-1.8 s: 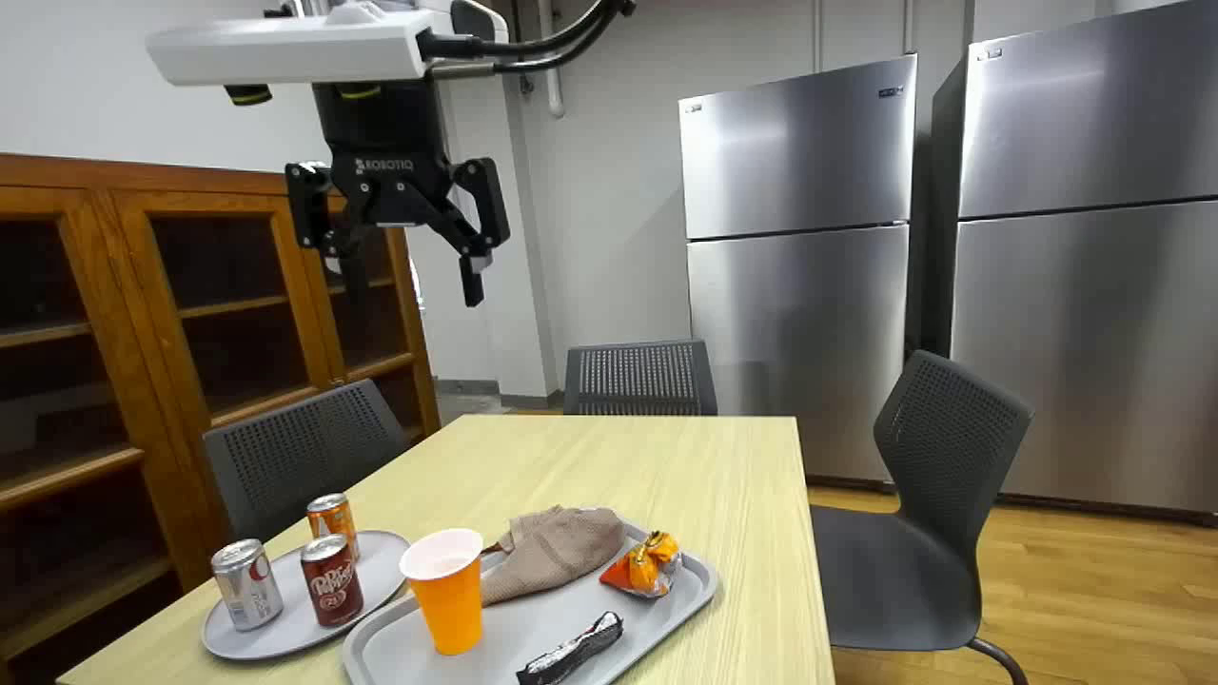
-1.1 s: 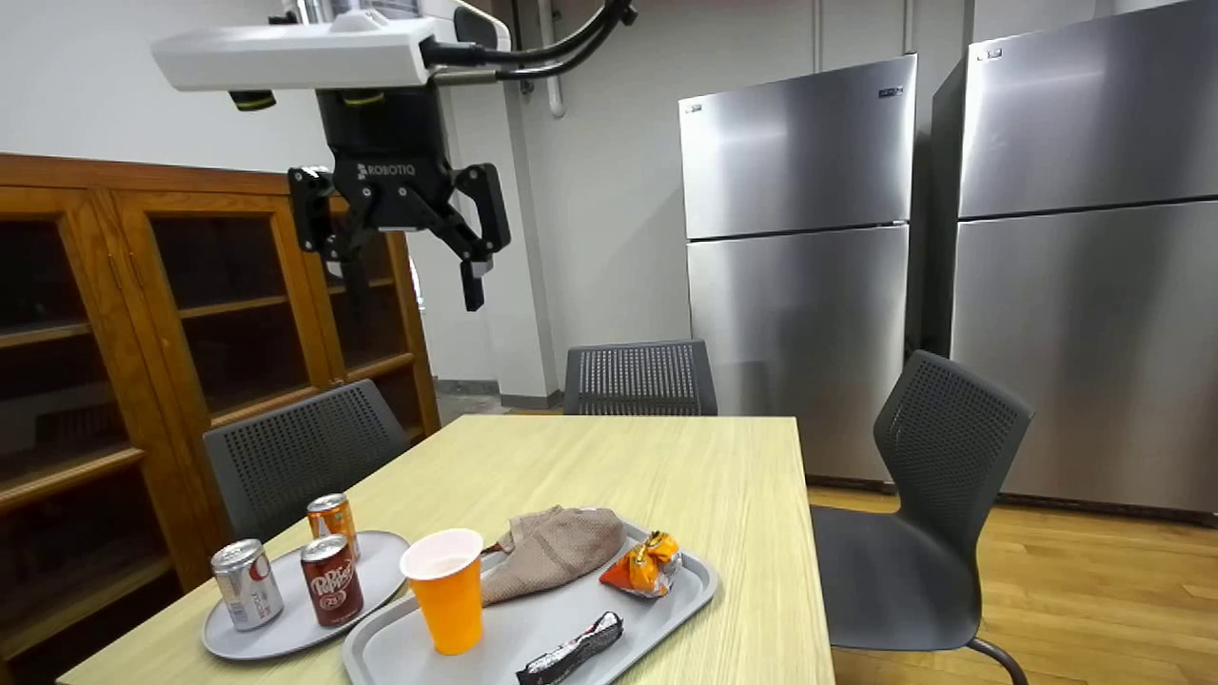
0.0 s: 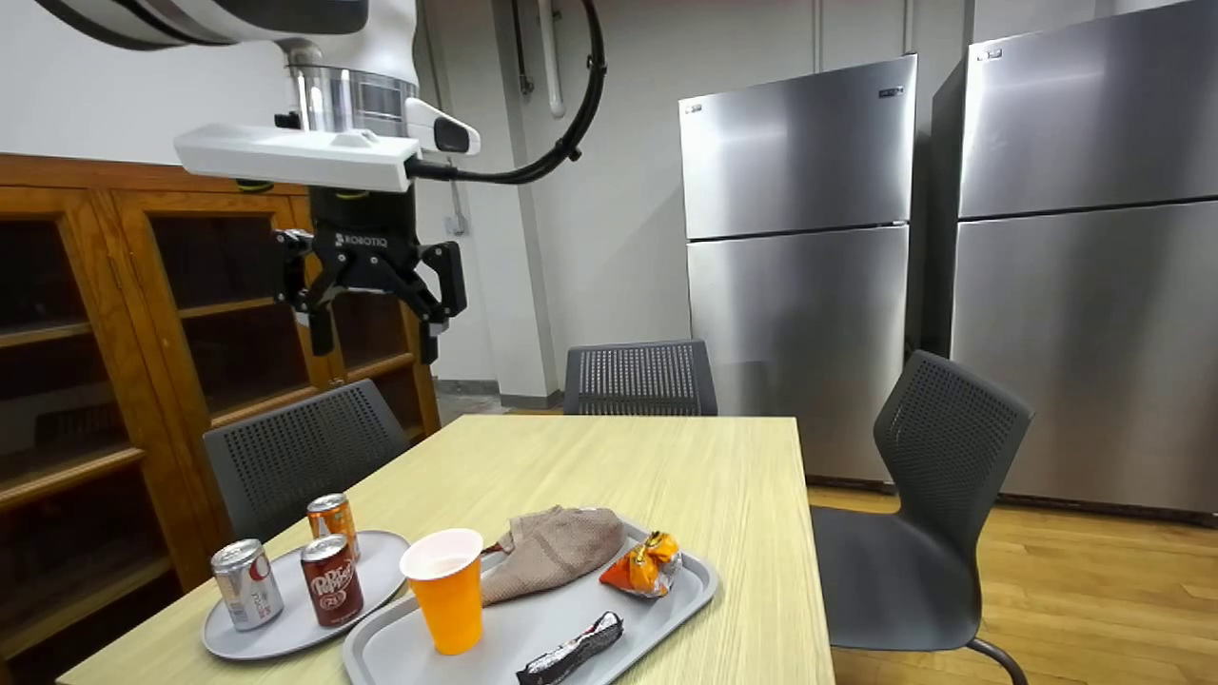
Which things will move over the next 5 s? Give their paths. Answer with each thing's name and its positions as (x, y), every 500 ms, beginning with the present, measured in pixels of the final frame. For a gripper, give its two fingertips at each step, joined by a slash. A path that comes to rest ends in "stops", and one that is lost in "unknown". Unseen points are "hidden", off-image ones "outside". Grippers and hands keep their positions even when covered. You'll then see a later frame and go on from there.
gripper: (430, 360)/(332, 355) (418, 395)/(321, 392) (409, 420)/(319, 416) (417, 435)/(334, 432) (428, 457)/(349, 455) (441, 473)/(366, 470) (461, 493)/(391, 491) (491, 507)/(426, 500) (529, 509)/(471, 499) (559, 518)/(509, 504) (580, 525)/(537, 508)

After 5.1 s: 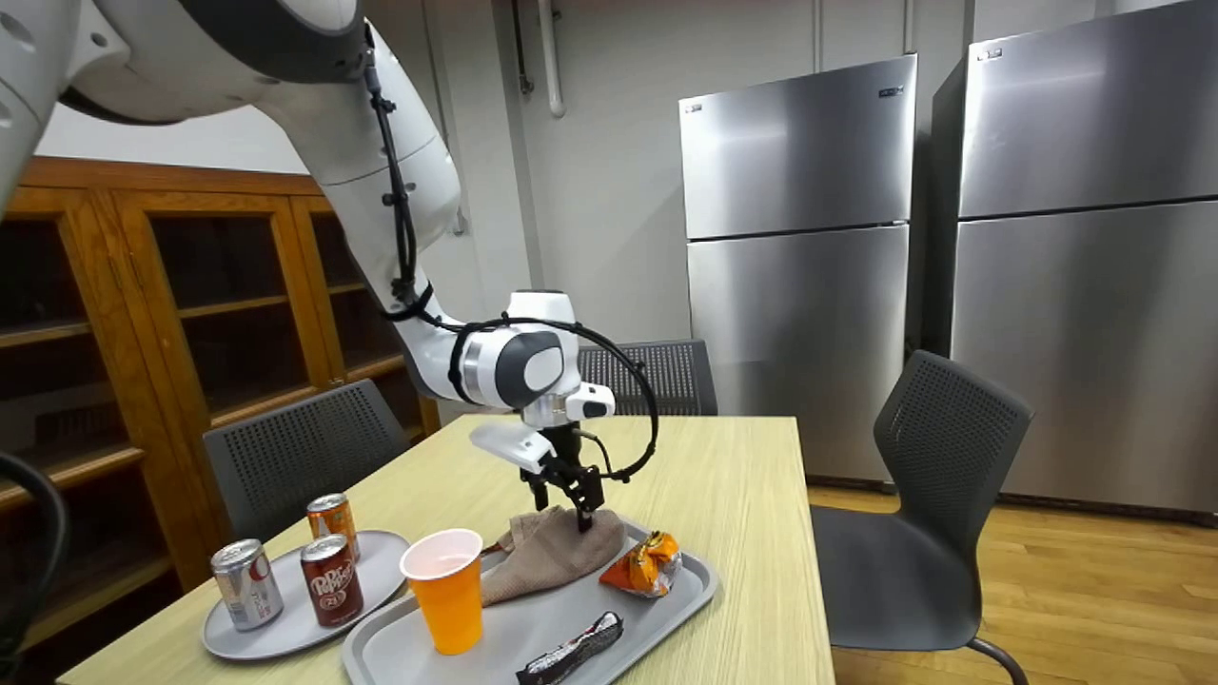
brown cloth: (546, 552) (546, 552) (546, 554) (546, 553) (546, 552) (547, 549) (555, 513) (543, 492) (509, 469) (478, 448) (473, 452)
gripper: (585, 527)/(544, 510) (593, 534)/(552, 515) (595, 543)/(554, 524) (590, 552)/(555, 537) (576, 553)/(566, 548) (570, 536)/(566, 534) (567, 489)/(563, 487) (541, 459)/(537, 457) (500, 430)/(496, 429) (466, 404)/(463, 404) (464, 414)/(460, 414)

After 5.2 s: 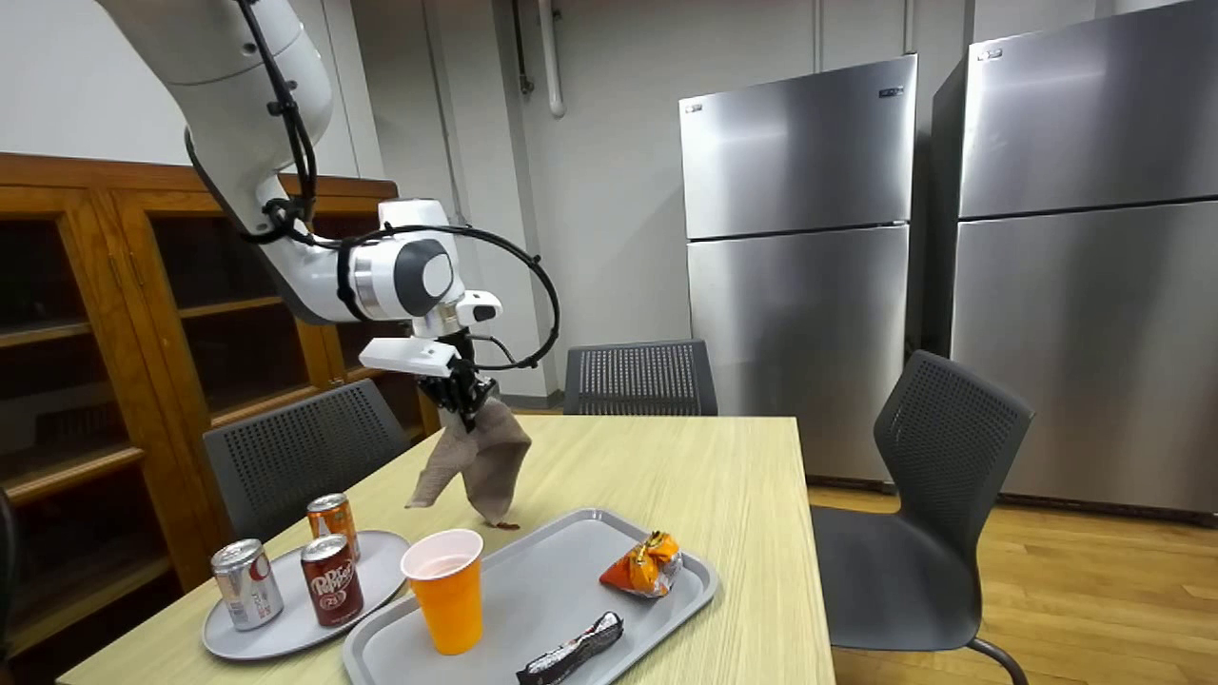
brown cloth: (476, 459) (482, 472) (488, 486) (493, 498) (496, 504) (499, 511) stops
gripper: (470, 428)/(466, 428) (478, 459)/(474, 459) (486, 469)/(482, 469) (500, 467)/(481, 467) (524, 446)/(481, 446) (535, 438)/(489, 436) (531, 440)/(482, 438) (521, 441)/(467, 440) (483, 444)/(428, 442) (440, 447)/(387, 445) (417, 468)/(367, 465)

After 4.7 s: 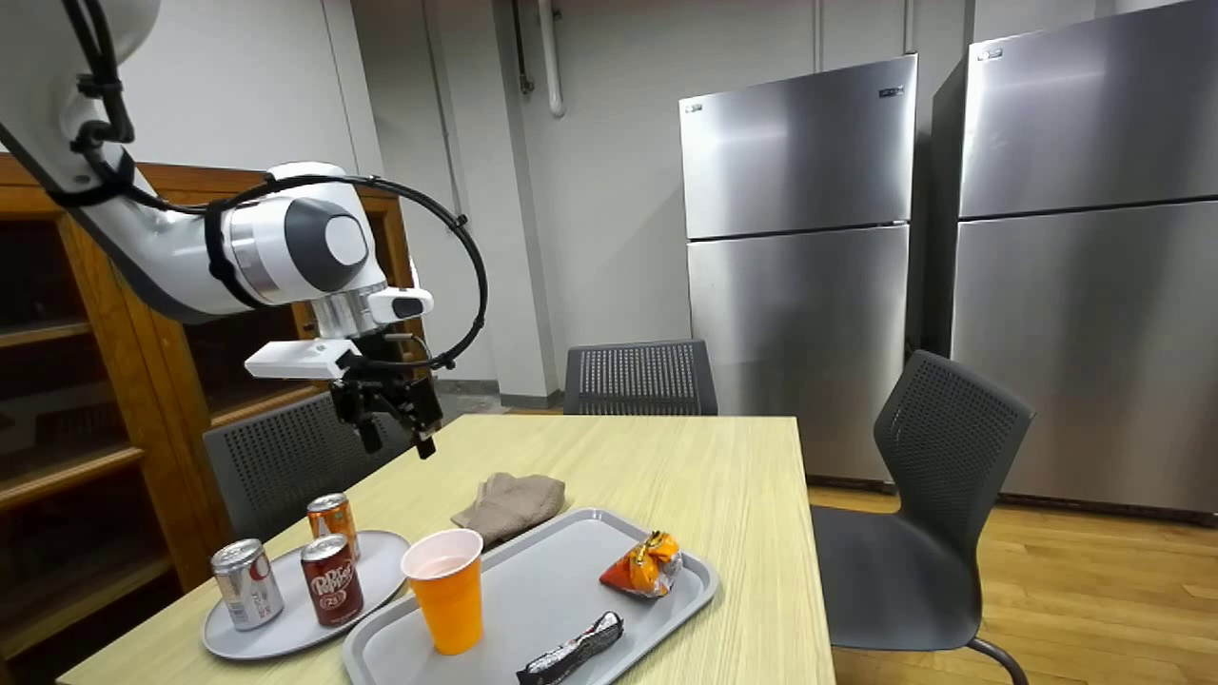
orange plastic cup: (447, 590) (447, 590) (447, 590) (447, 590) (447, 590) (447, 590) (447, 590) (444, 587) (449, 552) (465, 499) (518, 471)
gripper: (430, 452)/(378, 450) (413, 480)/(363, 477) (405, 512)/(356, 506) (407, 534)/(361, 523) (419, 543)/(374, 529) (432, 556)/(388, 539) (436, 565)/(405, 553) (427, 560)/(422, 558) (431, 535)/(429, 534) (444, 471)/(443, 470) (501, 441)/(499, 441)

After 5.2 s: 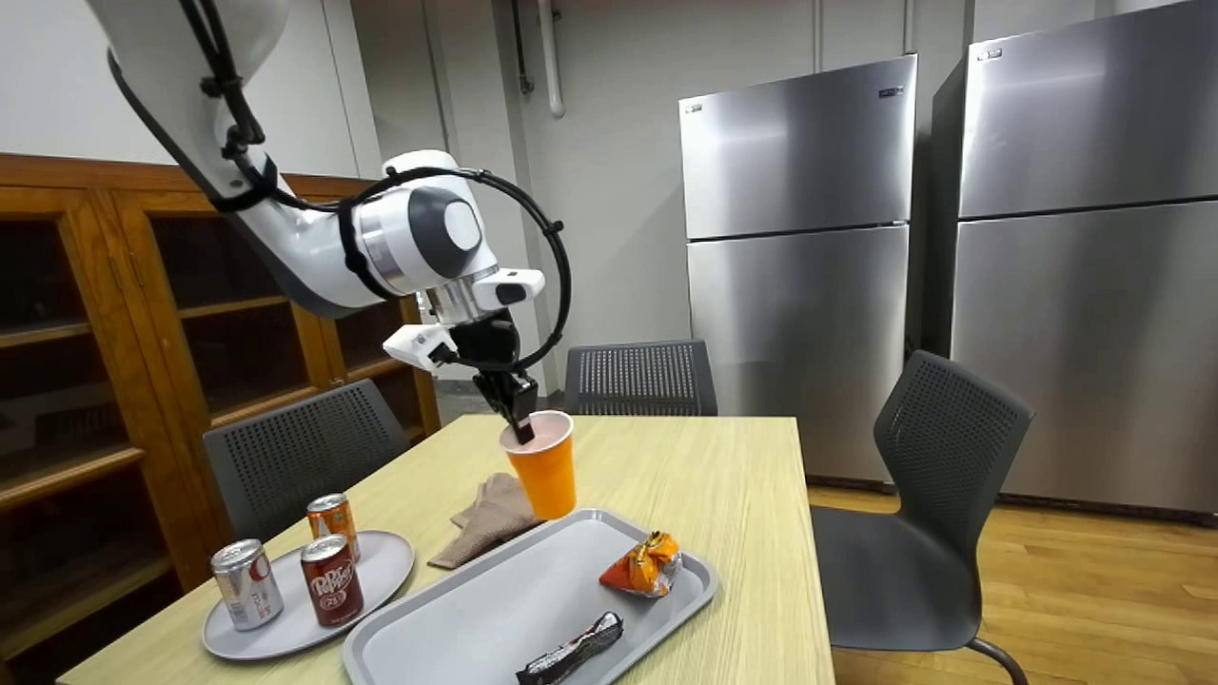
orange plastic cup: (542, 462) (586, 464) (605, 453) (614, 449) (616, 446) (618, 443) (620, 443) (620, 442) (622, 440) (628, 455) (632, 466)
gripper: (527, 439)/(526, 439) (572, 442)/(571, 441) (592, 432)/(590, 431) (601, 430)/(600, 430) (605, 427)/(603, 426) (607, 425)/(605, 425) (609, 425)/(607, 425) (610, 424)/(608, 423) (611, 422)/(609, 422) (612, 425)/(611, 425) (624, 456)/(623, 456)

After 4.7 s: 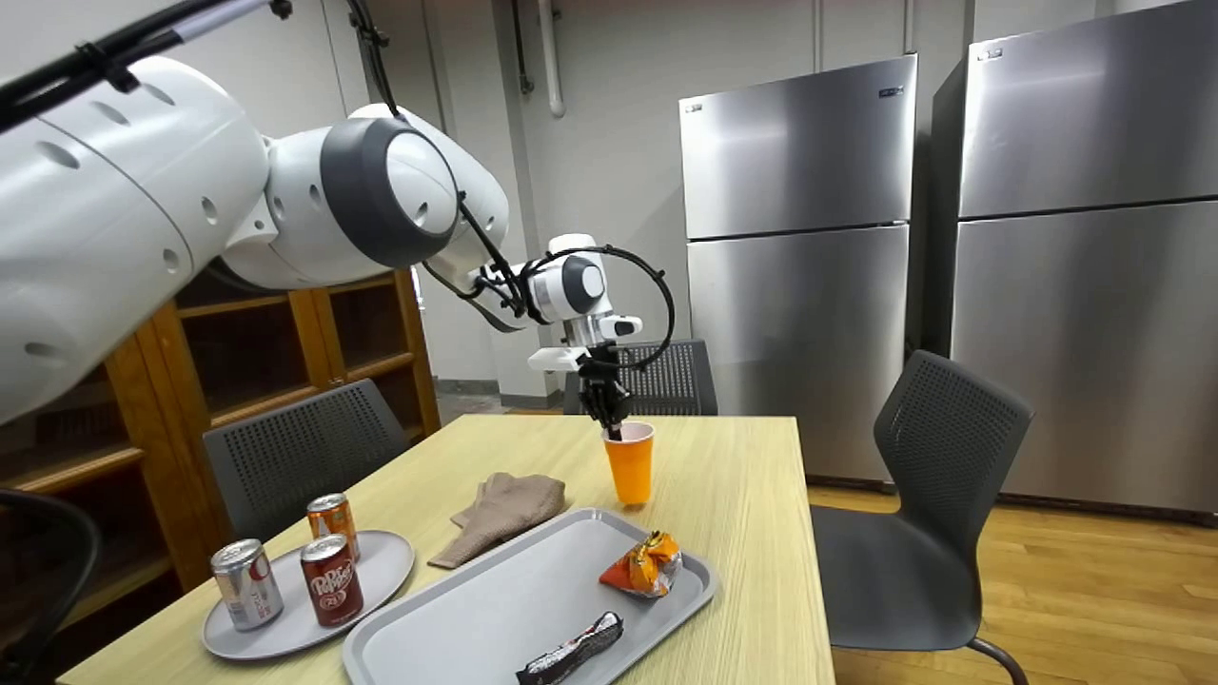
gripper: (618, 442)/(616, 442) (625, 457)/(623, 456) (632, 459)/(614, 455) (634, 426)/(598, 418) (622, 409)/(579, 402) (613, 428)/(564, 420) (607, 470)/(555, 458) (619, 496)/(567, 480) (646, 524)/(597, 503) (654, 545)/(608, 522) (664, 547)/(619, 524)

